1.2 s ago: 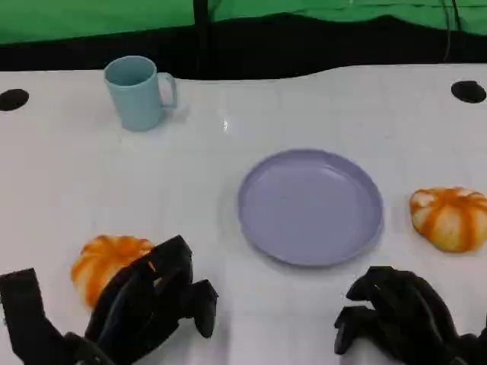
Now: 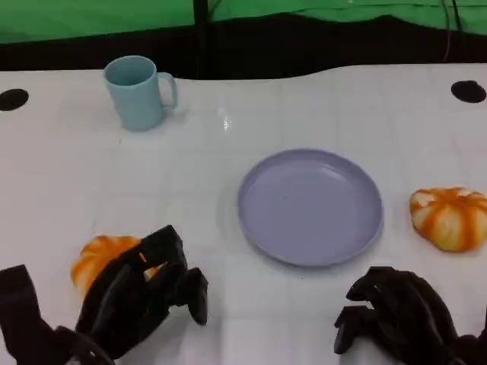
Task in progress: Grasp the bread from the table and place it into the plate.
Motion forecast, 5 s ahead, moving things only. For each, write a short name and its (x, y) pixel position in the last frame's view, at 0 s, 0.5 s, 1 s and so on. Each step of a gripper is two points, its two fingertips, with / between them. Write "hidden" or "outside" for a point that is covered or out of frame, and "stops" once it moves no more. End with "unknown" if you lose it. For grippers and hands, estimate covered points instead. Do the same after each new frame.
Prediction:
orange striped bread roll: (117, 271) (117, 271) (117, 271) (117, 270) (117, 267) (120, 255) (129, 239) (139, 224) (173, 202) (233, 181) (276, 182)
left gripper: (201, 324)/(180, 245) (178, 311)/(173, 230) (155, 299)/(166, 216) (127, 304)/(149, 219) (124, 298)/(144, 233) (134, 281)/(141, 231) (152, 265)/(149, 216) (169, 249)/(161, 201) (206, 227)/(199, 178) (260, 209)/(260, 158) (300, 209)/(305, 161)

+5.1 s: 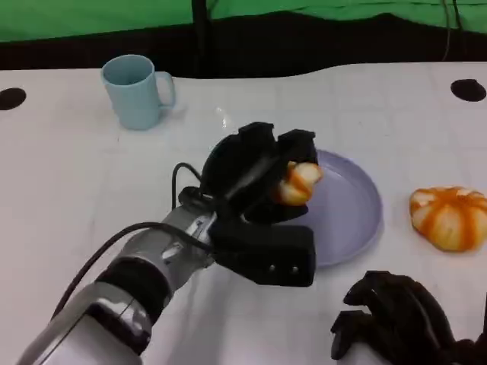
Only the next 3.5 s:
orange striped bread roll: (285, 182) (292, 190) (300, 198) (307, 205) stops
left gripper: (307, 209)/(314, 161) (303, 209)/(318, 154) (298, 209)/(321, 147) (293, 209)/(324, 139) (275, 229)/(297, 183) (257, 249)/(269, 226) (238, 293)/(237, 253) (218, 352)/(201, 270)

